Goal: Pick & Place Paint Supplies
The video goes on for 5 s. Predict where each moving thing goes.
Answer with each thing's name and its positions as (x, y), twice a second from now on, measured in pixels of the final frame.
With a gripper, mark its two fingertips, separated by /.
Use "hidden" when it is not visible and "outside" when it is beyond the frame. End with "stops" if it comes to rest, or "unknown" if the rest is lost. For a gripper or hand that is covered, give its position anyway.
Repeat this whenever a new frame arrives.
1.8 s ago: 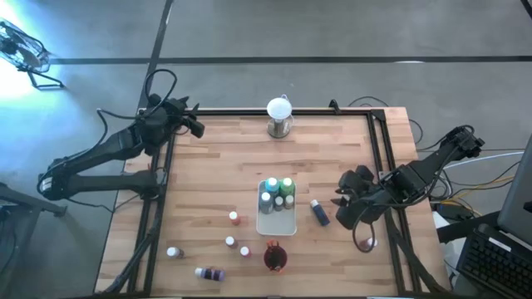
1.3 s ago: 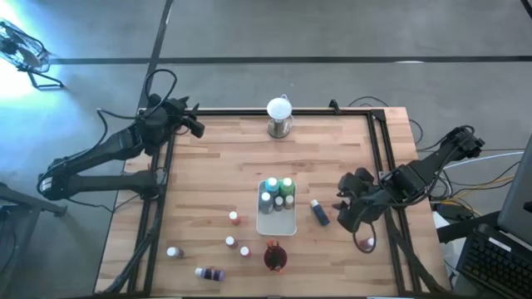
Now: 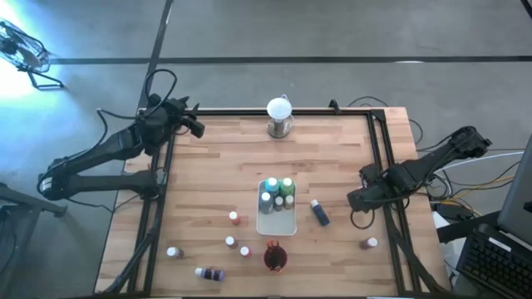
robot's right gripper: (363, 198)/(372, 194) (361, 193)/(373, 188) (357, 192)/(368, 187) (359, 192)/(369, 188) (360, 192)/(367, 189) (361, 193)/(366, 191) (358, 194)/(363, 192) (348, 191)/(353, 189) (322, 197)/(326, 193) (300, 211)/(304, 206) (292, 212)/(296, 208)

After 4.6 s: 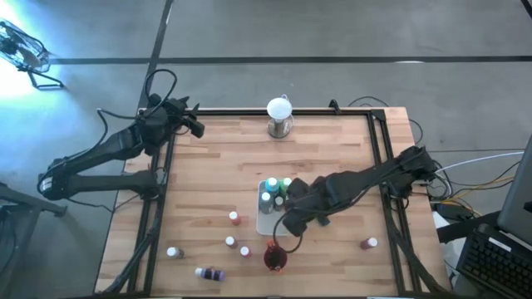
robot's right gripper: (297, 211)/(301, 206) (290, 213)/(294, 208) (287, 214)/(291, 209) (287, 211)/(291, 206) (290, 211)/(293, 207) (289, 211)/(293, 205) (287, 213)/(295, 203) (289, 212)/(296, 201) (315, 218)/(323, 208) (349, 239)/(359, 228) (364, 249)/(372, 240)

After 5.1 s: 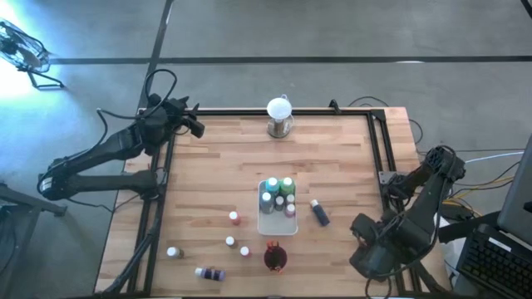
maroon paint bottle with white cap: hidden hidden (368, 243) (368, 243) hidden hidden hidden hidden (326, 221) (306, 208) hidden
robot's right gripper: (365, 251)/(373, 241) (370, 244)/(379, 234) (372, 247)/(381, 238) (371, 247)/(379, 239) (367, 248)/(377, 238) (370, 245)/(375, 240) (371, 247)/(374, 243) (352, 240)/(355, 235) (331, 223)/(334, 218) (312, 211)/(314, 205) (288, 213)/(290, 207)

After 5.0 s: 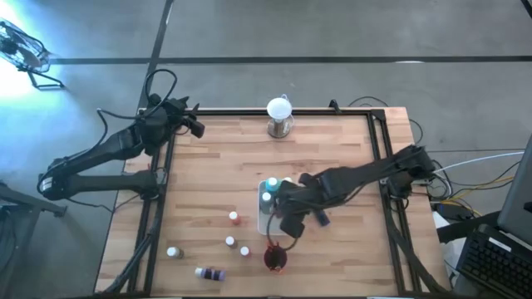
robot's left gripper: (188, 97)/(198, 104) (188, 97)/(198, 104) (188, 97)/(198, 104) (188, 97)/(198, 104) (188, 97)/(198, 104) (188, 97)/(198, 104) (188, 97)/(198, 104) (188, 98)/(198, 104) (188, 98)/(198, 104) (188, 96)/(198, 103) (204, 106)/(211, 114)
robot's right gripper: (288, 213)/(290, 207) (280, 213)/(283, 207) (283, 210)/(287, 205) (283, 209)/(286, 204) (283, 209)/(287, 203) (283, 210)/(288, 203) (295, 207)/(299, 201) (311, 213)/(315, 208) (325, 221)/(332, 213) (327, 219)/(335, 212) (322, 218)/(329, 212)

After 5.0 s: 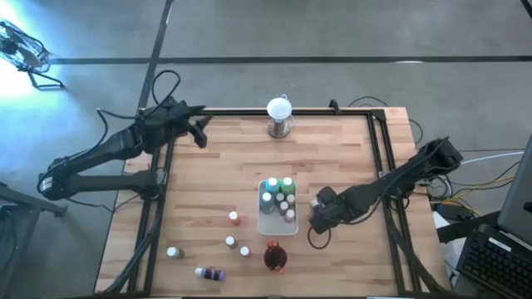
dark blue paint bottle with white cap: (320, 213) (318, 212) (315, 194) (311, 188) (308, 182) (304, 175) (303, 178) (302, 180) stops
robot's left gripper: (204, 106)/(211, 114) (212, 109)/(218, 118) (218, 116)/(223, 126) (237, 120)/(237, 130) (265, 146)/(261, 158) (286, 162)/(280, 174) (293, 167)/(287, 179) (294, 169)/(288, 182) (295, 171)/(288, 183) (294, 172)/(288, 185) (294, 176)/(287, 188)
robot's right gripper: (322, 218)/(329, 212) (317, 215)/(323, 210) (314, 200)/(317, 197) (313, 173)/(316, 170) (302, 174)/(305, 169) (298, 179)/(300, 174) (296, 183)/(298, 178) stops

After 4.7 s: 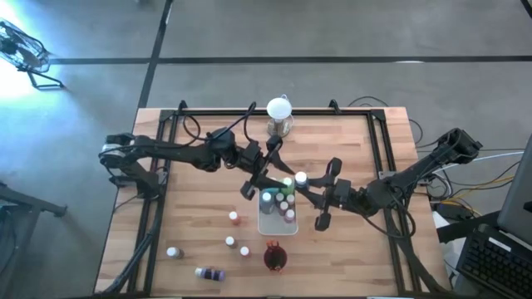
dark blue paint bottle with white cap: (301, 182) (301, 182) (301, 182) (300, 183) (299, 184) (298, 183) (298, 183) (299, 183) (297, 185) (289, 189) (290, 186)
robot's left gripper: (294, 174)/(287, 186) (294, 176)/(287, 188) (298, 176)/(292, 188) (305, 176)/(299, 189) (308, 179)/(302, 192) (308, 180)/(303, 191) (307, 182)/(303, 190) (307, 182)/(303, 190) (306, 184)/(302, 192) (291, 188)/(287, 195) (294, 186)/(291, 193)
robot's right gripper: (296, 186)/(297, 181) (296, 186)/(297, 181) (296, 186)/(297, 181) (295, 187)/(296, 182) (294, 188)/(295, 182) (294, 188)/(295, 182) (294, 188)/(295, 182) (296, 193)/(297, 186) (301, 197)/(304, 184) (315, 203)/(316, 186) (322, 186)/(325, 170)

